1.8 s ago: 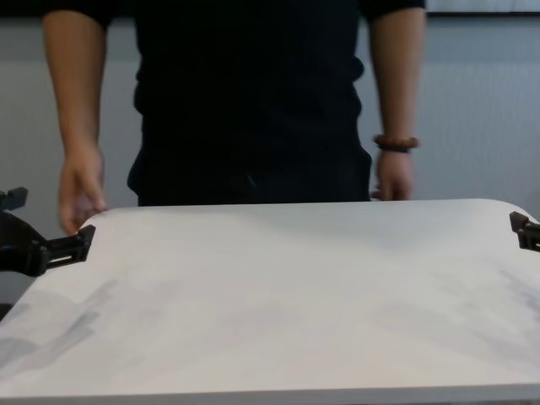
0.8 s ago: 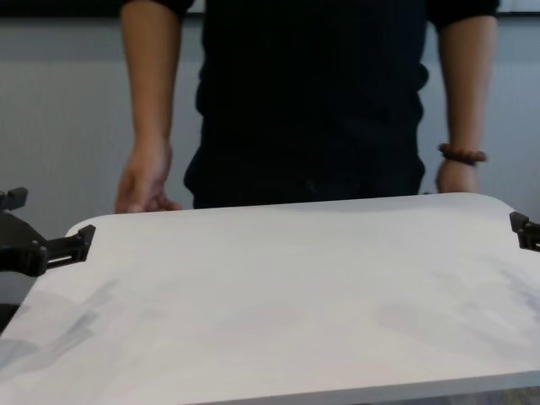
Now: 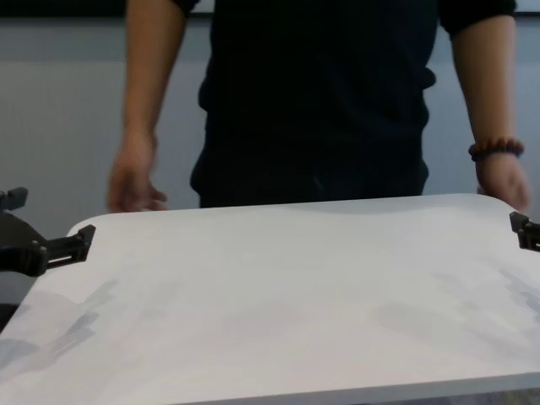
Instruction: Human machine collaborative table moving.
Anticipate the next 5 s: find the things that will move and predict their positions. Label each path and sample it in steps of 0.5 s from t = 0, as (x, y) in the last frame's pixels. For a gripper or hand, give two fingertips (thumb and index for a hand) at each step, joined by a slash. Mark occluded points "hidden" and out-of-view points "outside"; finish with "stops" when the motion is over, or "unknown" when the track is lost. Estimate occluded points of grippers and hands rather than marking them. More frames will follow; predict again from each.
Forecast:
white pedestal table: (285, 293) (287, 292) (290, 292) (293, 292) stops
left gripper: (24, 193)/(91, 230) (26, 184)/(92, 222) (20, 183)/(74, 220) (3, 196)/(29, 227) outside outside outside outside outside outside outside
right gripper: (538, 184)/(513, 215) (538, 181)/(511, 213) (538, 181)/(507, 214) (538, 183)/(499, 220) (538, 209)/(502, 260) (538, 261)/(483, 329) (529, 312)/(473, 395) (526, 325)/(494, 403) (536, 330)/(508, 403) (538, 328)/(509, 403) (538, 321)/(505, 403)
hand on the left: (142, 208)/(116, 213) (114, 220)/(85, 226) (101, 227)/(69, 234) (107, 223)/(76, 233) (111, 223)/(80, 232) stops
hand on the right: (498, 200)/(521, 211) (486, 208)/(527, 216) (481, 215)/(532, 220) (486, 219)/(538, 224) (489, 222)/(538, 225) stops

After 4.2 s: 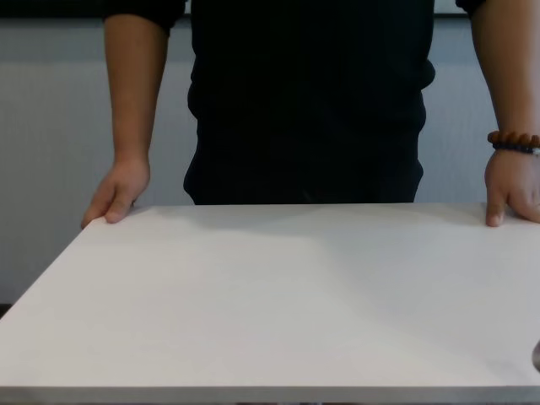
left gripper: outside outside outside (67, 327)/(95, 403) (79, 321)/(110, 403) (82, 310)/(113, 402) (83, 308)/(114, 401) (84, 310)/(116, 402) stops
right gripper: (538, 332)/(511, 403) (538, 325)/(507, 403) (538, 318)/(503, 403) (538, 311)/(499, 403) (538, 304)/(489, 397) (538, 304)/(487, 397) (538, 306)/(490, 400) (538, 310)/(494, 403) (538, 309)/(487, 403) (527, 306)/(483, 399) (514, 307)/(479, 400)
hand on the left: (111, 220)/(84, 228) (110, 221)/(82, 229) (109, 222)/(80, 230) (107, 223)/(78, 231) (110, 222)/(80, 231) (113, 221)/(83, 230) (113, 220)/(82, 230) (111, 220)/(81, 230) (113, 220)/(82, 230) (111, 221)/(80, 230) (116, 166)/(82, 194)

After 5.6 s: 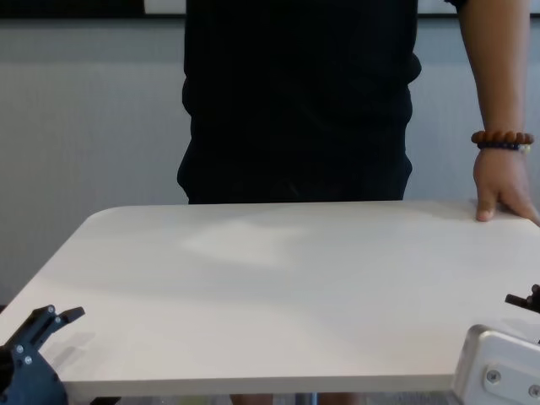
left gripper: (84, 311)/(119, 399) (84, 311)/(118, 400) (84, 311)/(118, 401) (85, 311)/(117, 401) (88, 315)/(111, 401) (92, 325)/(102, 400) (95, 335)/(97, 400) stops
right gripper: (506, 298)/(475, 395) (502, 295)/(473, 395) (496, 299)/(467, 395) (497, 299)/(471, 393) (493, 306)/(474, 391) (492, 311)/(477, 390) stops
hand on the left: outside outside outside outside outside (80, 210)/(57, 238) (86, 221)/(66, 241) (89, 235)/(67, 242) (87, 238)/(66, 245) stops
hand on the right: (483, 219)/(538, 225) (485, 220)/(538, 225) (486, 221)/(538, 226) (487, 221)/(538, 226) (487, 221)/(538, 226) (502, 224)/(538, 228) (525, 229)/(538, 234) (530, 233)/(538, 237) (535, 235)/(538, 238) stops

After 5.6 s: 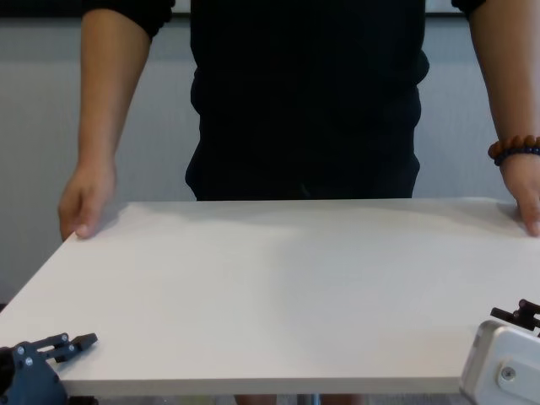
white pedestal table: (295, 288) (295, 288) (295, 282) (294, 273) (291, 261) (289, 251) (289, 242) (292, 233) (283, 223) (287, 220) (291, 217)
left gripper: (96, 337)/(95, 398) (96, 337)/(95, 398) (95, 329)/(95, 391) (93, 316)/(95, 379) (93, 301)/(94, 363) (100, 288)/(102, 348) (116, 277)/(119, 336) (130, 262)/(132, 320) (141, 248)/(143, 302) (149, 245)/(152, 298) (158, 241)/(161, 294)
right gripper: (491, 312)/(478, 389) (492, 312)/(478, 390) (490, 306)/(476, 383) (487, 295)/(472, 371) (471, 281)/(459, 354) (458, 262)/(448, 335) (449, 246)/(440, 317) (450, 236)/(442, 303) (449, 219)/(442, 286) (448, 218)/(441, 282) (447, 217)/(439, 278)
hand on the left: (82, 235)/(65, 241) (83, 236)/(65, 241) (83, 230)/(64, 234) (83, 219)/(63, 223) (82, 208)/(61, 211) (80, 201)/(59, 205) (80, 195)/(59, 200) (90, 187)/(68, 192) (89, 183)/(66, 189) (97, 180)/(75, 186) (106, 177)/(83, 183)
hand on the right: (536, 234)/(538, 236) (535, 234)/(538, 236) (536, 226)/(538, 228) (538, 212)/(538, 215) (538, 201)/(538, 203) (538, 194)/(538, 195) (537, 186)/(538, 186) (535, 185)/(538, 185) (528, 176)/(535, 176) (529, 173)/(536, 173) (530, 170)/(537, 170)

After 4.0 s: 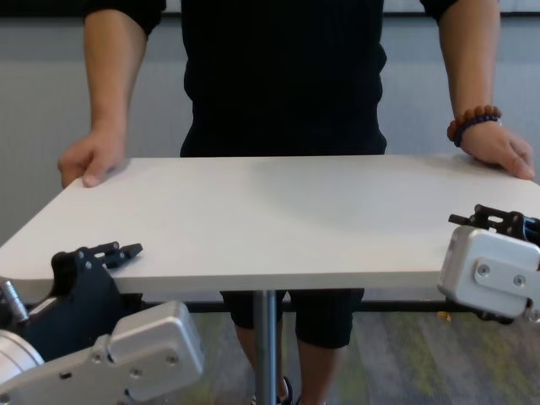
white pedestal table: (283, 223) (287, 220) (291, 217) (293, 221) (293, 227) (292, 235) (291, 242) (290, 248) (288, 252) stops
left gripper: (141, 248)/(143, 302) (149, 245)/(152, 298) (158, 241)/(161, 294) (164, 248)/(167, 300) (169, 257)/(171, 307) (165, 266)/(167, 317) (160, 276)/(164, 326) (157, 284)/(160, 334) (154, 288)/(157, 337) (154, 290)/(157, 339) (158, 290)/(159, 340)
right gripper: (449, 219)/(442, 286) (448, 218)/(441, 282) (447, 217)/(439, 278) (447, 220)/(438, 282) (446, 224)/(438, 287) (441, 233)/(434, 296) (438, 244)/(431, 307) (435, 252)/(427, 316) (430, 257)/(424, 320) (426, 260)/(421, 321) (431, 257)/(425, 322)
hand on the left: (89, 183)/(66, 189) (97, 180)/(75, 186) (106, 177)/(83, 183) (110, 183)/(88, 189) (112, 191)/(91, 197) (111, 199)/(90, 205) (110, 206)/(88, 212) (110, 212)/(89, 217) (109, 216)/(88, 221) stops
hand on the right: (528, 176)/(535, 176) (529, 173)/(536, 173) (530, 170)/(537, 170) (527, 174)/(534, 174) (524, 179)/(531, 179) (518, 183)/(525, 184) (514, 189)/(521, 189) (513, 194)/(519, 194) (509, 199)/(515, 199) stops

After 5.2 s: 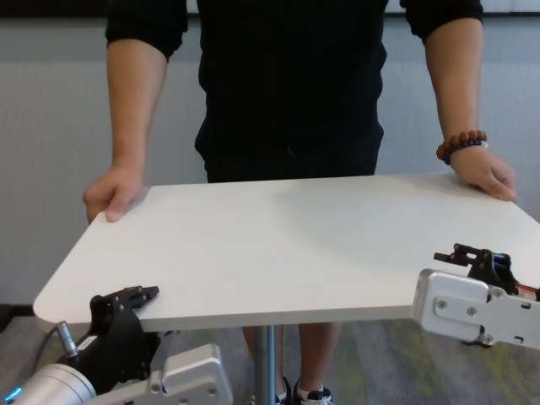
white pedestal table: (290, 252) (289, 252) (288, 252) (287, 252) (288, 251) (287, 251) (286, 250) (281, 249) (278, 246) stops
left gripper: (159, 290)/(160, 340) (157, 290)/(159, 340) (154, 287)/(165, 337) (152, 282)/(170, 336) (149, 279)/(168, 347) (146, 297)/(159, 369) (131, 299)/(143, 371) (104, 303)/(121, 380) (81, 301)/(113, 384) (58, 272)/(101, 352) (45, 239)/(95, 319)
right gripper: (435, 256)/(427, 323) (433, 256)/(427, 323) (434, 251)/(427, 330) (435, 247)/(426, 336) (429, 251)/(420, 341) (415, 264)/(407, 357) (412, 271)/(403, 368) (413, 285)/(403, 387) (397, 261)/(375, 354) (385, 212)/(354, 307) (380, 169)/(341, 264)
hand on the left: (111, 219)/(90, 224) (111, 218)/(89, 223) (109, 217)/(88, 222) (107, 217)/(86, 222) (109, 216)/(87, 221) (108, 216)/(87, 221) (108, 215)/(87, 221) (102, 212)/(80, 218) (100, 208)/(77, 215) (102, 207)/(79, 214) (104, 206)/(82, 213)
hand on the right: (510, 198)/(516, 198) (509, 197)/(515, 198) (506, 200)/(512, 199) (504, 202)/(510, 200) (505, 202)/(511, 199) (504, 201)/(510, 197) (503, 198)/(508, 194) (493, 199)/(499, 197) (487, 200)/(492, 197) (489, 200)/(494, 197) (493, 200)/(499, 197)

